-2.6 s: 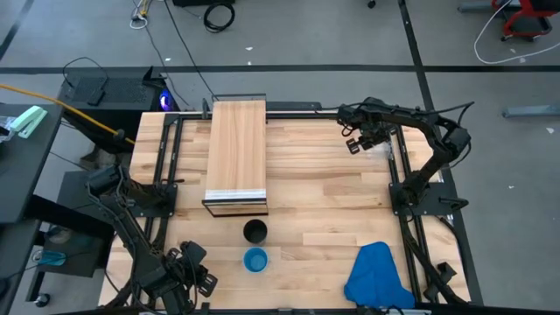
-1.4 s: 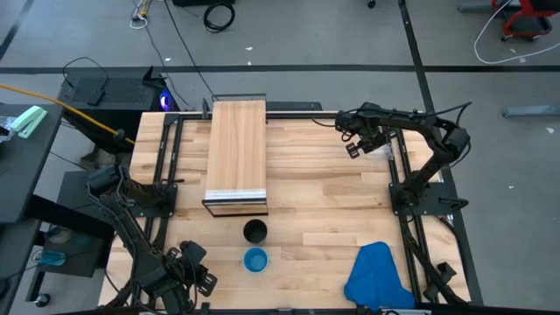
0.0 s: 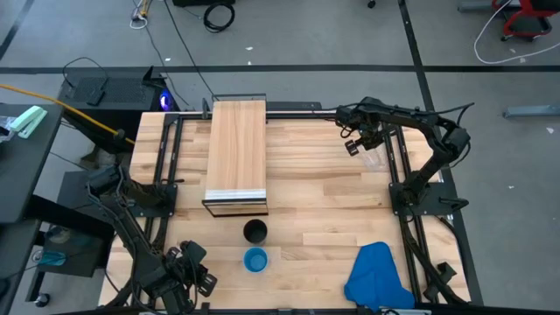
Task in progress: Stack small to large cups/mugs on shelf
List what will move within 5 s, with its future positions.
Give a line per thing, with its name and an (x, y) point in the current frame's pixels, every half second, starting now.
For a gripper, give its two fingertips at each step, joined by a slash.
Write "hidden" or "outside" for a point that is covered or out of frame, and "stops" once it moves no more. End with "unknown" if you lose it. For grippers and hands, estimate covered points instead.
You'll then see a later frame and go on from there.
clear plastic cup: (373, 158) (345, 146) (326, 155) (314, 190) (300, 240) (287, 274) (279, 278) (276, 272) (272, 268) (268, 263) (267, 264)
blue cup: (255, 260) (255, 260) (255, 260) (255, 260) (255, 260) (255, 260) (255, 260) (254, 259) (249, 258) (245, 257) (241, 255)
robot's right gripper: (374, 147)/(374, 147) (349, 128)/(349, 128) (331, 138)/(331, 138) (324, 174)/(324, 174) (314, 239)/(314, 239) (288, 260)/(288, 260) (277, 272)/(277, 272) (267, 270)/(267, 270) (280, 257)/(280, 257) (271, 251)/(271, 251) (260, 248)/(260, 248)

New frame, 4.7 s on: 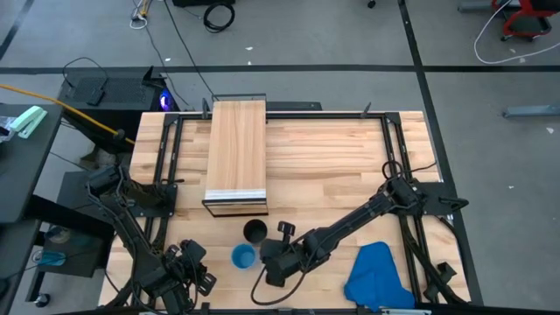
robot's left gripper: (202, 264)/(206, 268) (202, 264)/(206, 268) (202, 264)/(206, 268) (202, 264)/(206, 268) (202, 264)/(206, 268) (202, 264)/(206, 268) (202, 264)/(206, 268) (203, 264)/(207, 268) (212, 264)/(216, 268) (229, 257)/(234, 260) (241, 223)/(247, 225)
robot's right gripper: (266, 252)/(266, 252) (261, 250)/(261, 250) (266, 256)/(266, 256) (268, 258)/(268, 257) (268, 260)/(269, 257) (267, 261)/(268, 256) (279, 248)/(281, 243) (342, 190)/(345, 186) (369, 174)/(371, 169) (366, 200)/(366, 197) (367, 200)/(368, 196)

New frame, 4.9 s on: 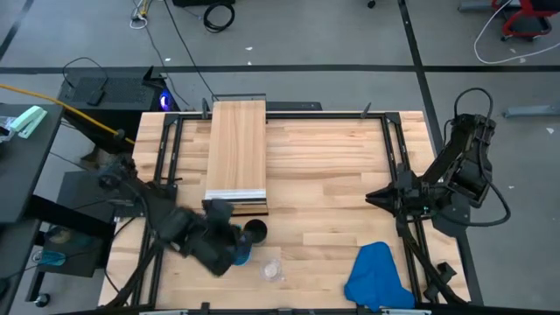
tall dark cup: (255, 231) (255, 231) (255, 231) (255, 231) (255, 231) (255, 231) (256, 232) (257, 233) (258, 233) (259, 234) (269, 236)
robot's left gripper: (238, 230)/(244, 232) (243, 218)/(248, 220) (245, 221)/(250, 223) (245, 220)/(250, 222) (244, 222)/(250, 224) (244, 227)/(250, 229) (243, 226)/(249, 229) (245, 228)/(251, 230) (247, 229)/(249, 229) (248, 229)/(248, 229) (254, 227)/(254, 227)
robot's right gripper: (367, 200)/(367, 196) (368, 200)/(368, 196) (383, 194)/(382, 193) (399, 181)/(398, 179) (373, 175)/(372, 175) (365, 183)/(364, 182) stops

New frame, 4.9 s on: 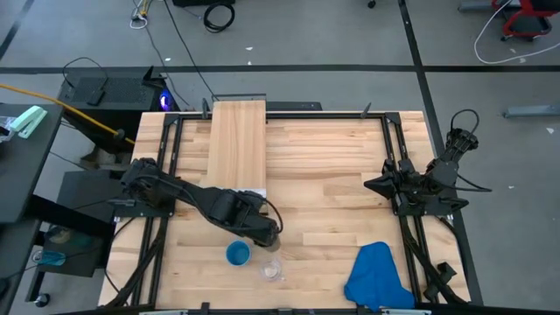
tall dark cup: (268, 239) (281, 216) (269, 150) (254, 131) (240, 120) (226, 109) (224, 108) (229, 112) stops
robot's left gripper: (255, 228)/(255, 228) (263, 210)/(263, 210) (252, 146)/(252, 146) (229, 97)/(229, 97) (219, 87)/(219, 87) (210, 102)/(210, 102) (211, 102)/(211, 102) (216, 104)/(216, 104) (217, 103)/(218, 103) stops

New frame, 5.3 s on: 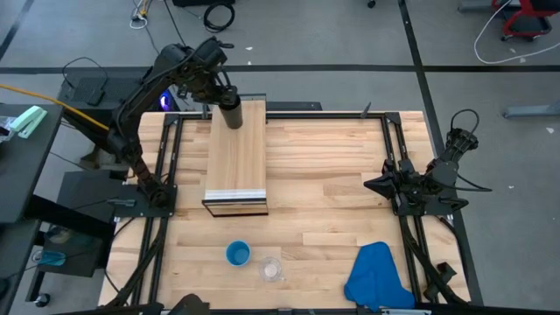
blue cup: (238, 253) (238, 253) (238, 253) (238, 253) (238, 253) (238, 253) (238, 253) (238, 253) (238, 253) (239, 255) (241, 283)
robot's left gripper: (214, 103)/(221, 104) (202, 102)/(210, 103) (202, 148)/(206, 150) (205, 210)/(208, 213) (229, 245)/(232, 248) (227, 242)/(230, 244) (227, 242)/(231, 245) (227, 244)/(232, 247) (229, 245)/(234, 248) (230, 249)/(231, 249) (234, 273)/(234, 273)

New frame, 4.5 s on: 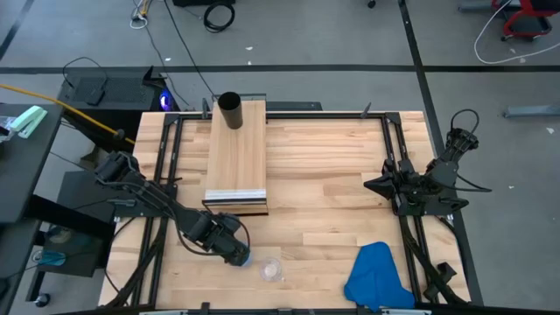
blue cup: (239, 255) (241, 283) (239, 234) (238, 184) (234, 144) (227, 143) (230, 144) stops
robot's left gripper: (230, 249)/(231, 249) (234, 273)/(234, 273) (229, 203)/(229, 203) (235, 142)/(236, 142) (223, 144)/(224, 144) (216, 138)/(216, 138) (219, 139)/(220, 139) (220, 139)/(221, 139) stops

